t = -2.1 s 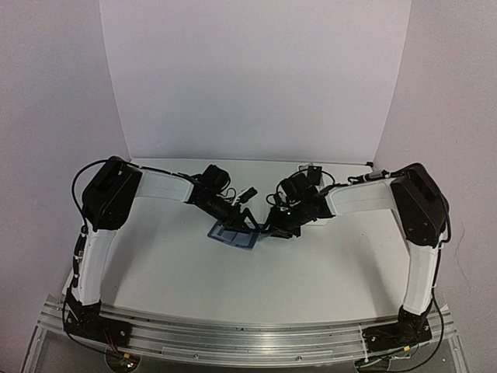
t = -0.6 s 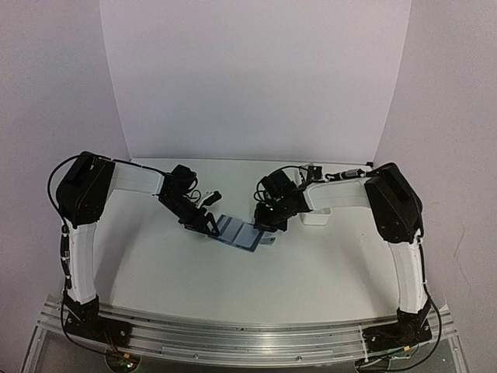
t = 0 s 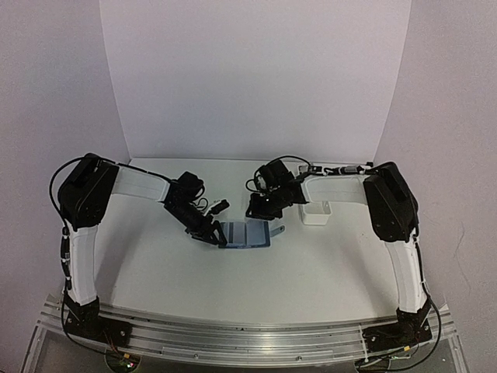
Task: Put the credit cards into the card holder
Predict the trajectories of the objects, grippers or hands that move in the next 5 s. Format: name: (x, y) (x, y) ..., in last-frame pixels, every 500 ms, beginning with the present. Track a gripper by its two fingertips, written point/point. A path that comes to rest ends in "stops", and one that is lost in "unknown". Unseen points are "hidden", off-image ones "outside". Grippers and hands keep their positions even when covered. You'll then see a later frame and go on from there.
light grey credit card: hidden hidden hidden hidden hidden hidden hidden hidden hidden (312, 167) (315, 146)
robot's left gripper: (216, 243)/(225, 244) (208, 231)/(219, 235) (210, 232)/(220, 237) (210, 229)/(219, 234) stops
robot's right gripper: (248, 214)/(254, 215) (294, 139)/(310, 133) (312, 169)/(318, 157) (312, 159)/(315, 152) (310, 163)/(313, 158) (310, 164)/(311, 160) (310, 164)/(312, 161) (311, 164)/(311, 164) (311, 164)/(311, 164) (311, 158)/(311, 158) (315, 135)/(315, 135)

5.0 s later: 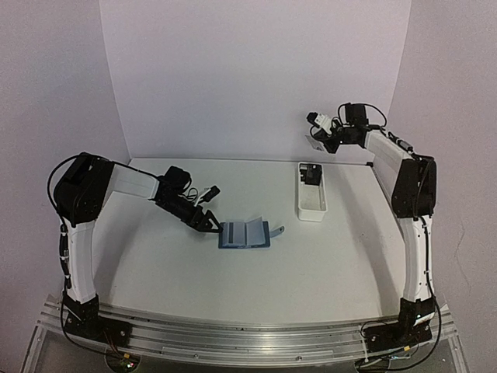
light grey credit card: (315, 143) (270, 140) (237, 144) (222, 154) (221, 158) (221, 156) (224, 164) (239, 195) (252, 225) (255, 229) (256, 225)
robot's left gripper: (211, 226)/(221, 230) (214, 206)/(221, 209) (217, 153)/(215, 161) (221, 157)/(220, 158) (219, 162)/(219, 162) (220, 158)/(220, 158) (223, 163)/(223, 163) (214, 209)/(216, 229) (223, 234)/(220, 254) (222, 232)/(216, 251) (232, 217)/(231, 236)
robot's right gripper: (315, 137)/(315, 137) (301, 110)/(301, 110) (240, 139)/(240, 139) (233, 140)/(233, 140) (236, 161)/(241, 160) (226, 155)/(229, 155) (226, 158)/(226, 158) (252, 203)/(252, 203) (256, 227)/(256, 227) (257, 225)/(257, 225) (259, 221)/(259, 221)

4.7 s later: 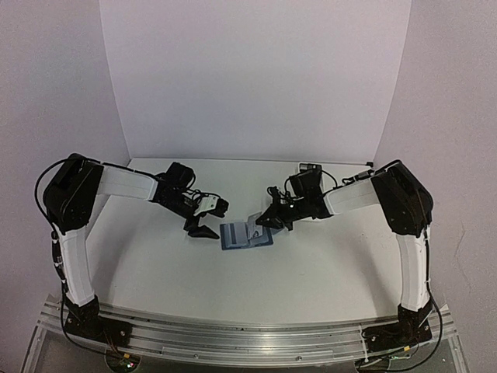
light grey credit card: (256, 226) (257, 225) (254, 220) (253, 227) (254, 228) (254, 229) (252, 230) (252, 232) (248, 233) stops
robot's left gripper: (224, 217)/(219, 238) (232, 222)/(230, 241) (232, 224)/(230, 241) (232, 224)/(230, 241) (232, 224)/(230, 241) (232, 224)/(230, 241) (231, 225)/(229, 243) (231, 225)/(229, 243) (231, 225)/(229, 243) (231, 224)/(229, 243) (218, 221)/(214, 240)
robot's right gripper: (257, 222)/(257, 222) (259, 221)/(259, 221) (256, 216)/(256, 216) (255, 224)/(255, 224) (257, 225)/(257, 225) (258, 225)/(258, 225) (254, 225)/(254, 225) (254, 230)/(254, 230) (252, 230)/(252, 230) (241, 228)/(246, 232) (240, 225)/(252, 229)

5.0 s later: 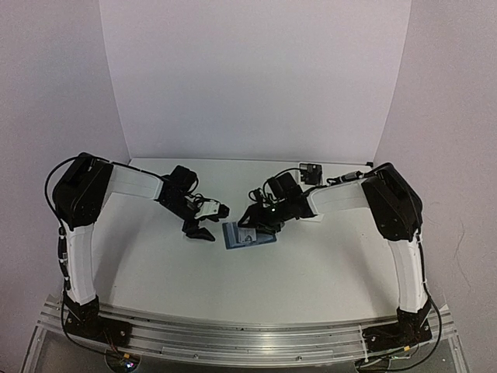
blue card holder: (249, 234) (251, 232) (253, 231) (253, 231) (251, 231) (250, 229) (249, 229) (249, 230) (249, 230) (249, 229) (240, 210)
robot's left gripper: (218, 221)/(214, 240) (218, 226)/(214, 238) (223, 232)/(220, 239) (224, 233)/(222, 239) (228, 230)/(226, 236) (227, 230)/(225, 235) (223, 228)/(221, 235) (220, 217)/(218, 228) (220, 223)/(218, 235) (220, 223)/(218, 235) (216, 200)/(217, 214)
robot's right gripper: (240, 225)/(252, 229) (239, 219)/(259, 223) (255, 210)/(256, 210) (262, 224)/(262, 224) (247, 226)/(247, 226) (244, 225)/(245, 225) (250, 179)/(268, 183) (259, 226)/(287, 232) (264, 218)/(287, 225) (271, 217)/(277, 219) (260, 206)/(260, 206)

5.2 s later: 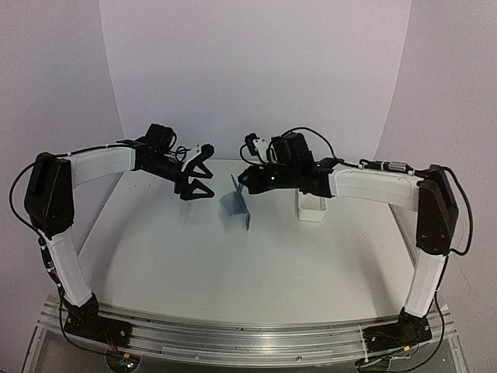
blue card holder: (237, 203) (225, 182) (222, 174) (227, 184) (237, 181) (230, 196) (220, 212) (220, 208) (227, 195) (243, 162) (248, 123)
robot's left gripper: (212, 177)/(213, 196) (214, 146)/(209, 172) (224, 159)/(213, 185) (224, 178)/(219, 186) (224, 180)/(223, 182) (221, 181)/(220, 183) (208, 196)/(207, 198) (213, 191)/(212, 193) (213, 190)/(212, 195) (195, 142)/(202, 166) (216, 129)/(219, 119)
robot's right gripper: (241, 179)/(241, 179) (231, 154)/(231, 154) (223, 141)/(223, 141) (223, 141)/(223, 141) (232, 141)/(232, 140) (225, 201)/(238, 170) (229, 185)/(244, 153) (227, 214)/(239, 187) (230, 207)/(231, 205) (259, 161)/(260, 159) (255, 127)/(256, 125)

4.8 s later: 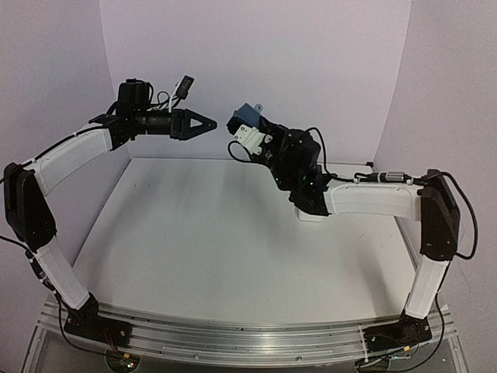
blue card holder: (250, 120) (243, 128) (234, 139) (221, 150) (221, 159) (222, 164) (227, 164) (237, 133) (226, 112) (222, 120) (221, 141)
robot's left gripper: (208, 124)/(215, 126) (231, 134)/(232, 121) (234, 136)/(235, 134) (222, 144)/(223, 144) (226, 157)/(226, 158) (231, 155)/(225, 163) (217, 147)/(217, 154) (201, 146)/(199, 164) (217, 104)/(213, 118) (217, 98)/(216, 100) (216, 107)/(216, 108)
robot's right gripper: (260, 124)/(262, 122) (250, 129)/(251, 126) (239, 146)/(242, 136) (250, 148)/(271, 124) (238, 181)/(248, 165) (232, 172)/(232, 171) (236, 173)/(237, 172) (244, 142)/(245, 142) (231, 125)/(231, 124) (228, 131)/(229, 130) (222, 155)/(237, 133)

